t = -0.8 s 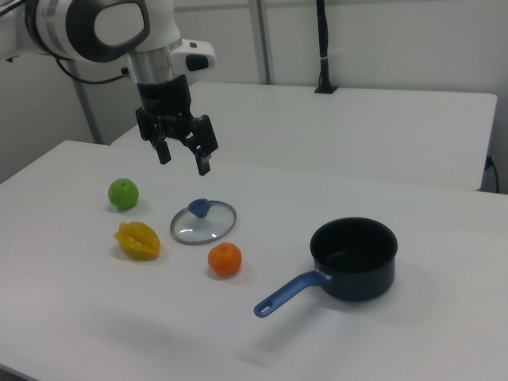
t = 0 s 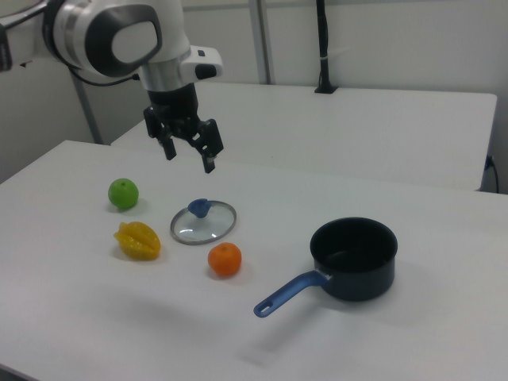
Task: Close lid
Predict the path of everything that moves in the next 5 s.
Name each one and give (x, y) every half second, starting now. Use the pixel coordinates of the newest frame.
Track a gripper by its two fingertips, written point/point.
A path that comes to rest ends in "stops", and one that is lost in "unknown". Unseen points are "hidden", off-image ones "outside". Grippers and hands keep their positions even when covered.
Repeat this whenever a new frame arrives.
glass lid with blue knob: (203, 221) (203, 221) (203, 221) (203, 221) (203, 221) (203, 221) (207, 215) (212, 207) (217, 198) (256, 208) (304, 224)
gripper: (211, 169)/(175, 157) (212, 174)/(181, 165) (210, 201)/(185, 190) (208, 211)/(185, 199) (208, 218)/(186, 207) (210, 210)/(189, 199) (211, 211)/(191, 201) (209, 214)/(193, 206) (218, 196)/(202, 189) (275, 180)/(257, 173) (351, 215)/(328, 203)

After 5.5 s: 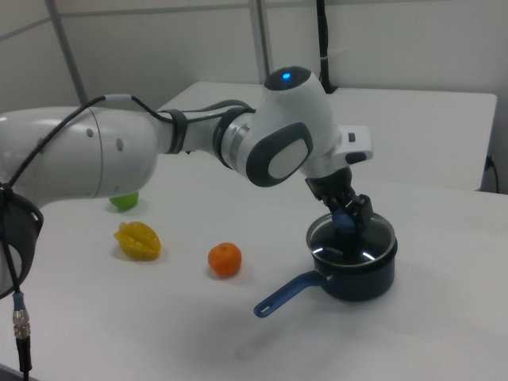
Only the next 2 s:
gripper: (363, 228)/(340, 216) (365, 230)/(342, 218) (364, 231)/(341, 219) (366, 234)/(340, 220) (361, 206)/(329, 190)

